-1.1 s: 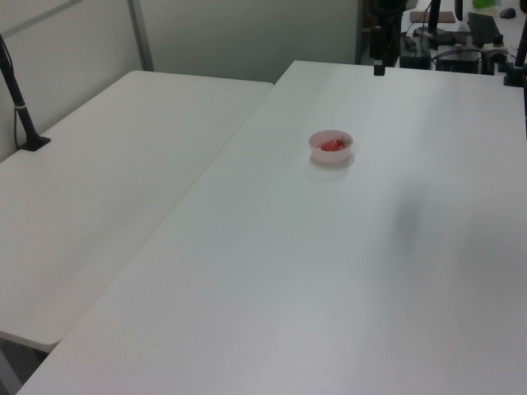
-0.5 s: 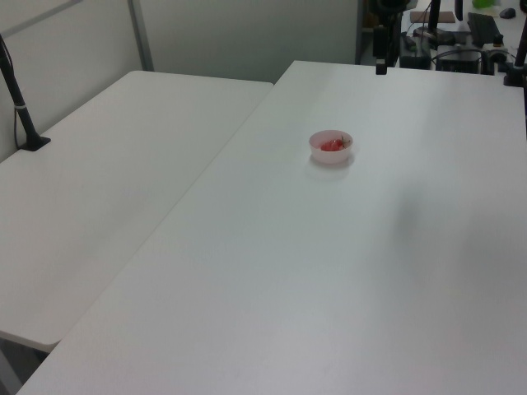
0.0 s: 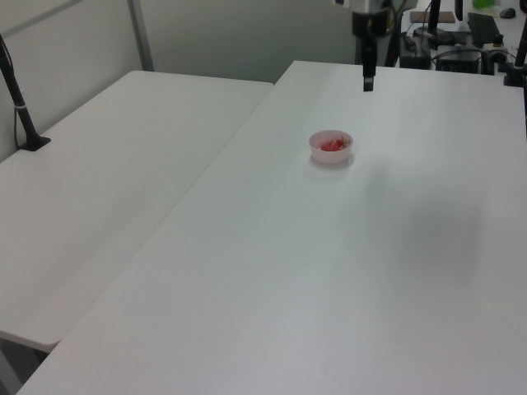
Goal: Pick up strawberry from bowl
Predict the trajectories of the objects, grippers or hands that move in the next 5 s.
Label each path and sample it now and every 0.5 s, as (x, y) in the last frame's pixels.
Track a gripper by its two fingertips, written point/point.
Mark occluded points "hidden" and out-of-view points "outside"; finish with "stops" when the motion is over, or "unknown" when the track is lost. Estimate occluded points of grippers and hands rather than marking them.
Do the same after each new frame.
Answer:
red strawberry: (333, 146) (333, 146) (333, 146) (333, 146) (333, 147) (333, 148) (332, 147) (328, 140) (330, 117) (368, 110) (388, 115)
gripper: (368, 76)/(369, 91) (342, 102)/(353, 117) (332, 121)/(342, 136) (331, 133)/(342, 147) (326, 142)/(335, 156) (332, 147)/(339, 157) (332, 148)/(338, 156) (330, 144)/(335, 152) (329, 117)/(333, 126) (375, 103)/(378, 110) (392, 112)/(396, 122)

